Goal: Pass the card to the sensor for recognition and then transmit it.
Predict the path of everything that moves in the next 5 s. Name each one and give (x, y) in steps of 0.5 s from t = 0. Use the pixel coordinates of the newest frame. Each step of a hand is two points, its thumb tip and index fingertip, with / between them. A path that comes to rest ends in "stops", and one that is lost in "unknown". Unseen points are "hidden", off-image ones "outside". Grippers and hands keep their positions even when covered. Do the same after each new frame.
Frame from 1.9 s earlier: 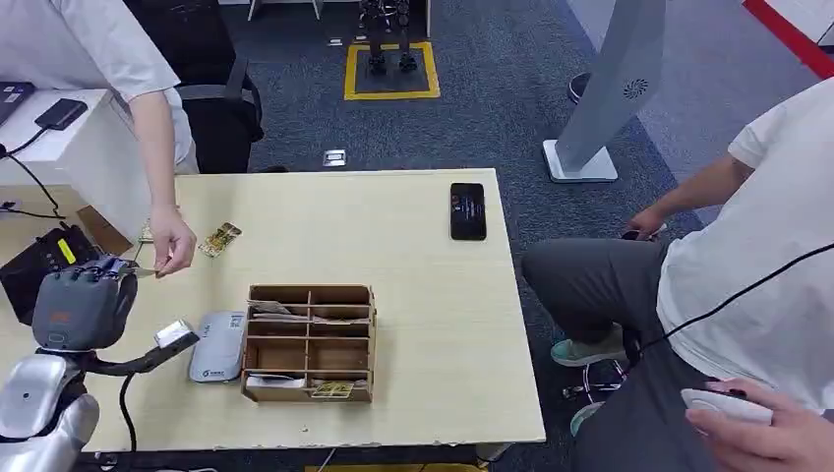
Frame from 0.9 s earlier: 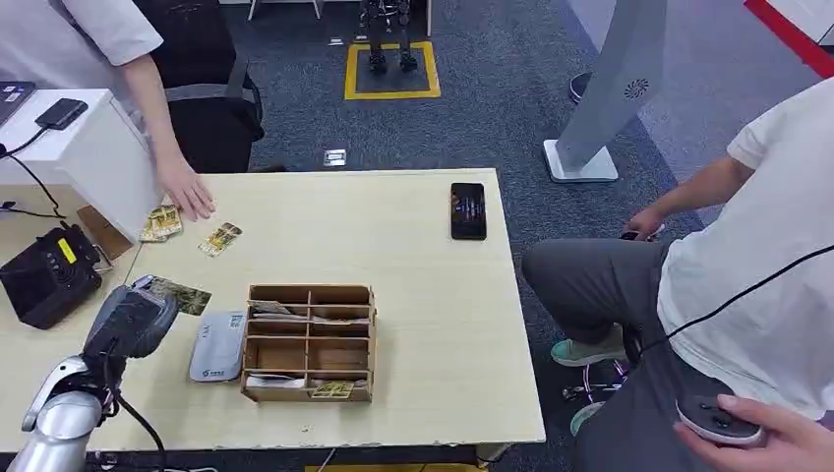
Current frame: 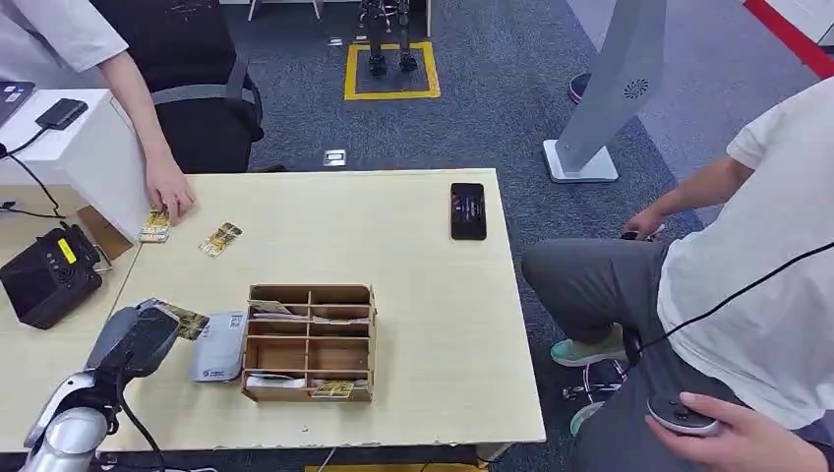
yellow printed card: (180, 319) (195, 333) (215, 348) (224, 340) (225, 338) (183, 284) (141, 231) (99, 177) (115, 175) (146, 193) (163, 208)
white handheld controller: (684, 416) (663, 407) (644, 416) (640, 422) (782, 355) (741, 355) (700, 356) (659, 356) (709, 347) (767, 267) (805, 223)
robot hand: (173, 319)/(156, 303) (188, 332)/(171, 316) (210, 344)/(195, 329) (224, 336)/(202, 322) (220, 332)/(206, 319) (180, 284)/(160, 269) (139, 235)/(114, 218) (99, 186)/(68, 167) (126, 186)/(100, 156) (170, 216)/(126, 152) (246, 276)/(229, 195)
human hand on the left: (156, 206)/(173, 222) (160, 207)/(175, 221) (159, 193)/(179, 213) (146, 231)/(155, 235) (146, 233)/(159, 233) (141, 212)/(148, 217) (136, 191)/(137, 200) (132, 169)/(126, 184) (142, 171)/(137, 184) (159, 183)/(165, 192) (166, 194)/(181, 201)
human hand with wristwatch on the right: (682, 396)/(646, 419) (659, 390)/(629, 413) (636, 398)/(612, 420) (633, 403)/(607, 426) (792, 326)/(717, 346) (743, 327)/(681, 349) (693, 329)/(645, 352) (644, 330)/(609, 356) (696, 316)/(654, 348) (742, 242)/(729, 272) (775, 203)/(781, 229)

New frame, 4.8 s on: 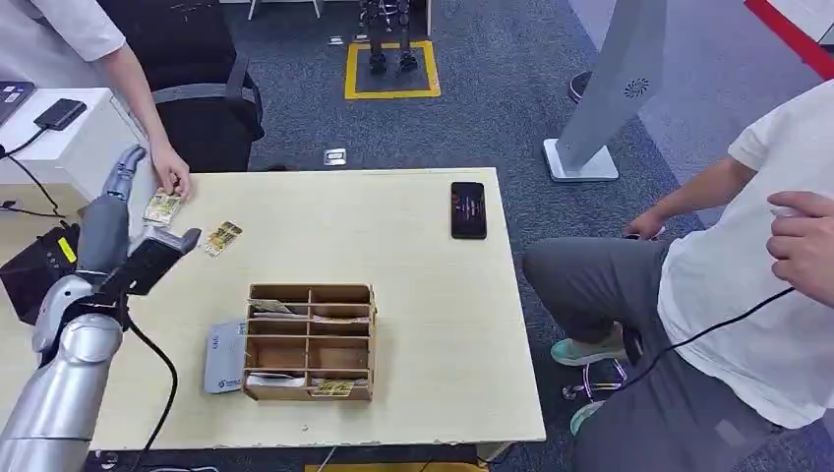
white handheld controller: (801, 219) (804, 235) (793, 276) (804, 306) (799, 318) (796, 307) (804, 292) (821, 282) hidden hidden hidden
robot hand: (197, 233)/(141, 149) (293, 322)/(317, 246) (282, 333)/(317, 264) (275, 330)/(311, 266) (262, 333)/(299, 270) (203, 360)/(243, 294) (184, 373)/(223, 303) (213, 365)/(243, 294) (220, 375)/(243, 295) (202, 423)/(225, 346) (201, 467)/(224, 400)
human hand on the left: (169, 190)/(182, 197) (164, 197)/(180, 206) (169, 199)/(179, 207) (164, 198)/(177, 206) (161, 199)/(177, 206) (153, 221)/(172, 214) (149, 232)/(169, 219) (148, 226)/(170, 219) (150, 227)/(172, 217) (150, 229)/(175, 213) (148, 230)/(176, 210)
human hand with wristwatch on the right: (770, 198)/(774, 226) (774, 216)/(784, 242) (756, 257)/(774, 285) (764, 297)/(789, 329) (759, 312)/(785, 341) (756, 300)/(781, 330) (767, 284)/(789, 316) (791, 273)/(810, 307) outside outside outside

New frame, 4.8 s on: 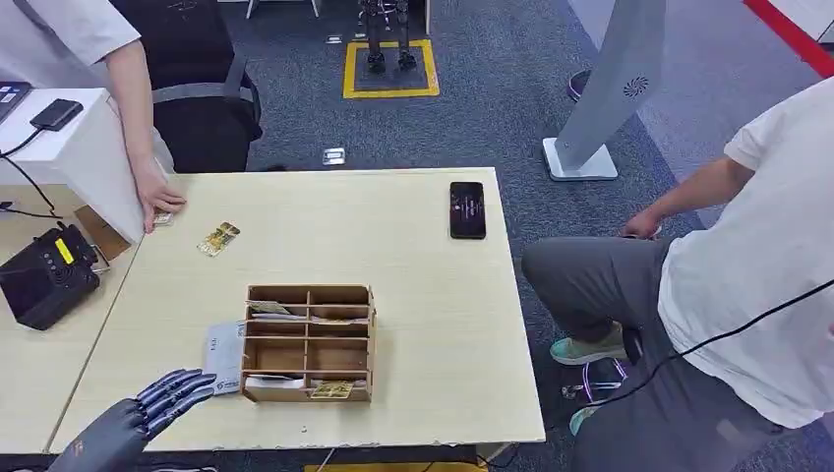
white handheld controller: hidden (827, 318) (814, 312) (772, 308) (743, 316) (721, 325) (715, 330) (716, 331) (721, 328) (721, 326) (714, 333)
robot hand: (190, 464)/(212, 391) (216, 470)/(242, 413) (270, 470)/(292, 428) (278, 470)/(299, 419) (298, 470)/(321, 408) (320, 460)/(339, 396) (346, 452)/(363, 383) (346, 449)/(361, 379) (347, 445)/(358, 375) stops
human hand with wristwatch on the right: outside (807, 303)/(821, 338) (782, 293)/(798, 325) (740, 294)/(758, 324) (710, 304)/(730, 332) (690, 317)/(710, 342) (684, 323)/(704, 346) (686, 324)/(706, 349) (691, 321)/(710, 346) (692, 318)/(711, 343) (682, 326)/(702, 349)

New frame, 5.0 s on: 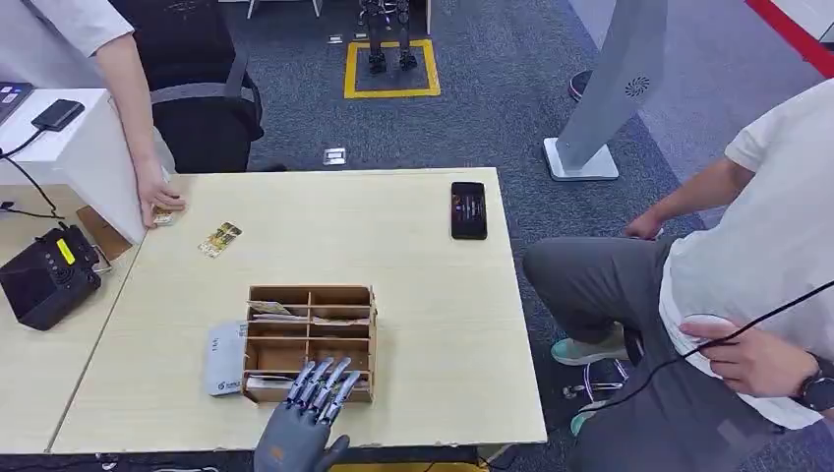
wooden compartment organizer: (309, 343) (309, 343) (309, 343) (309, 343) (309, 343) (309, 343) (309, 343) (309, 343) (310, 347) (314, 358) (319, 366)
white handheld controller: (713, 334) (710, 336) (708, 339) (706, 342) (706, 342) (706, 342) (706, 342) (708, 343) (723, 333) (776, 286) (810, 223)
robot hand: (347, 438)/(358, 373) (345, 439)/(358, 374) (340, 438)/(357, 375) (337, 434)/(351, 370) (334, 429)/(346, 363) (334, 426)/(343, 361) (332, 424)/(341, 359) (331, 417)/(338, 369) (330, 409)/(332, 386) (332, 411)/(334, 396) (337, 411)/(341, 396)
human hand on the left: (149, 226)/(177, 209) (147, 227)/(172, 217) (148, 227)/(173, 220) (151, 229)/(176, 222) (151, 228)/(173, 220) (148, 218)/(171, 211) (147, 215)/(170, 207) (160, 204)/(184, 210) (182, 197)/(204, 215) (186, 202)/(206, 216) (190, 201)/(210, 215)
human hand with wristwatch on the right: (680, 327)/(701, 349) (678, 331)/(699, 353) (678, 335)/(698, 356) (678, 339)/(698, 359) (678, 339)/(698, 359) (678, 340)/(698, 360) (678, 340)/(699, 361) (681, 342)/(701, 361) (697, 331)/(713, 352) (758, 281)/(765, 305) (803, 217)/(801, 242)

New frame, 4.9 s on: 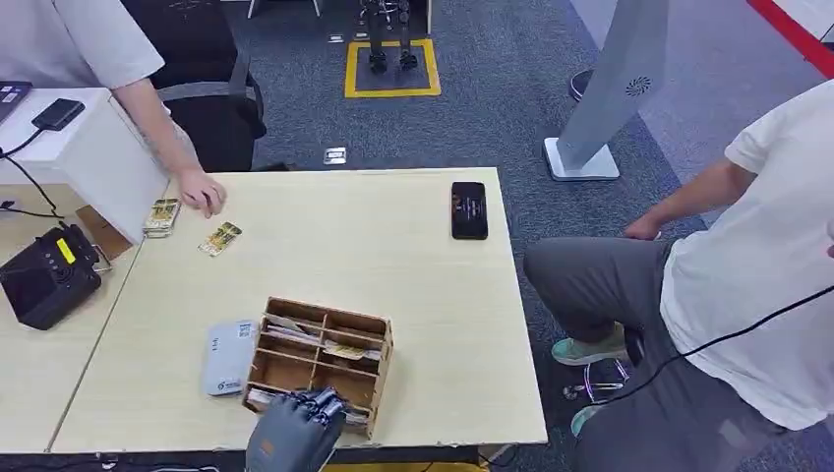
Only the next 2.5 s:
yellow printed card: (335, 409) (343, 390) (342, 347) (303, 226) (264, 159) (234, 144)
white handheld controller: (832, 232) (746, 199) (670, 176) (627, 199) (609, 227) (608, 237)
robot hand: (339, 416)/(340, 402) (331, 399)/(342, 382) (328, 356)/(342, 338) (294, 229)/(290, 215) (252, 161)/(241, 148) (244, 169)/(214, 120)
human hand on the left: (186, 201)/(208, 216) (202, 200)/(213, 212) (195, 196)/(195, 207) (224, 149)/(233, 171) (248, 135)/(261, 161) (232, 141)/(236, 162)
human hand with wristwatch on the right: (829, 226)/(829, 252) (731, 195)/(725, 217) (648, 173)/(639, 194) (606, 198)/(601, 218) (591, 225)/(586, 246) (590, 233)/(585, 255)

